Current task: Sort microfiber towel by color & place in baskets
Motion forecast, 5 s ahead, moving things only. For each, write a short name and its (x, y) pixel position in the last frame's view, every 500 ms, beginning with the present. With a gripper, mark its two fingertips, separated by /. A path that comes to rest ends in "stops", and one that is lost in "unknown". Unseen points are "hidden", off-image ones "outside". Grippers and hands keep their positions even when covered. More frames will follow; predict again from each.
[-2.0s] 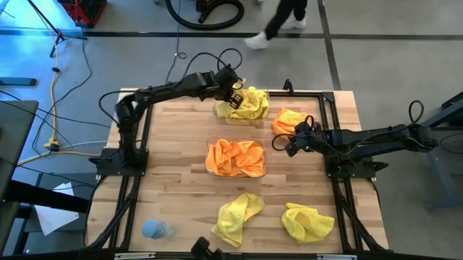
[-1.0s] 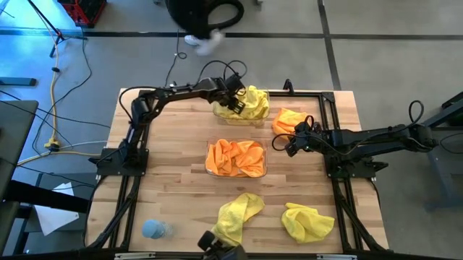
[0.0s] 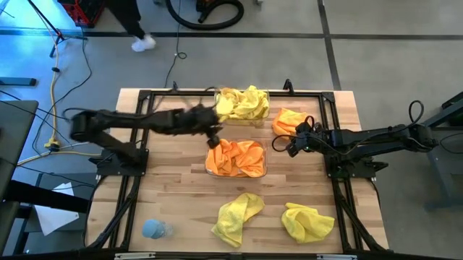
yellow microfiber towel: (236, 217) (236, 217) (236, 217) (236, 218) (236, 218) (236, 219) (235, 218) (236, 211) (242, 156) (245, 113) (243, 100)
robot's left gripper: (222, 124)/(224, 127) (198, 137)/(199, 140) (194, 144)/(195, 148) stops
robot's right gripper: (289, 137)/(295, 133) (288, 137)/(294, 133) (274, 153)/(278, 146) (246, 183)/(247, 171) (236, 208)/(234, 196) (239, 216)/(238, 206) (238, 214)/(238, 213) (234, 202)/(234, 202) (236, 161)/(236, 161) (257, 105)/(257, 105) (247, 93)/(247, 93)

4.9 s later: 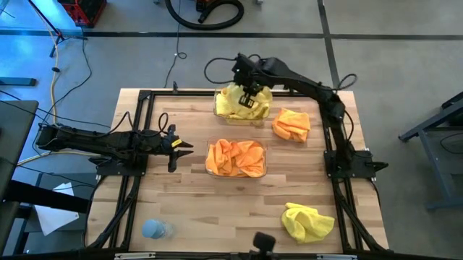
yellow microfiber towel: (244, 99) (242, 105) (239, 107) stops
robot's right gripper: (248, 90)/(248, 90) (235, 105)/(235, 105) (233, 110)/(235, 107) (231, 105)/(234, 101) (237, 108)/(240, 105) (236, 108)/(240, 104) (241, 101)/(244, 97) (268, 134)/(272, 130) (290, 154)/(293, 152) (298, 132)/(304, 130) (288, 124)/(299, 120)

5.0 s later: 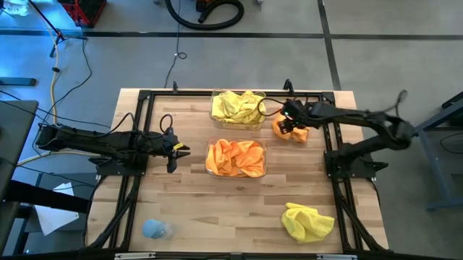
orange microfiber towel: (292, 124) (292, 126) (299, 133) (274, 139) (255, 150) (242, 160) stops
robot's right gripper: (288, 124)/(299, 120) (290, 135)/(298, 132) (302, 136)/(303, 136) (288, 140)/(289, 140) (255, 156)/(255, 156) (250, 162)/(250, 162) (247, 165)/(249, 162) (250, 163)/(253, 156) (238, 162)/(241, 155) stops

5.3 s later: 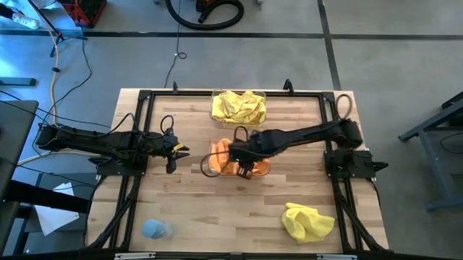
yellow microfiber towel: (307, 223) (307, 223) (307, 223) (308, 223) (305, 220) (286, 167) (264, 110) (239, 92) (239, 106) stops
robot's right gripper: (243, 160)/(246, 153) (270, 184)/(275, 178) (294, 215)/(302, 213) (298, 216)/(306, 215) (298, 208)/(299, 208) (291, 176)/(291, 176) (273, 110)/(273, 110) (245, 86)/(245, 86) (239, 107)/(239, 107) (237, 110)/(239, 110) (238, 104)/(243, 103)

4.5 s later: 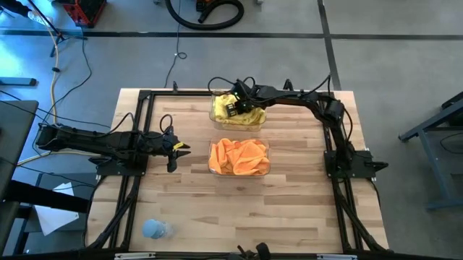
robot's right gripper: (237, 110)/(239, 110) (238, 104)/(243, 103) (230, 96)/(235, 94) (228, 110)/(233, 108) (228, 106)/(233, 105) (238, 108)/(243, 105) (252, 135)/(252, 135) (271, 147)/(271, 147) (271, 148)/(271, 148) (271, 148)/(271, 148) (272, 157)/(272, 157)

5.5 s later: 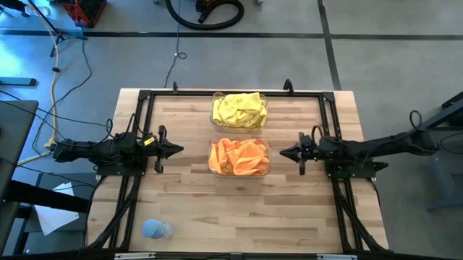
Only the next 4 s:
robot's right gripper: (279, 153)/(279, 153) (288, 150)/(288, 150) stops

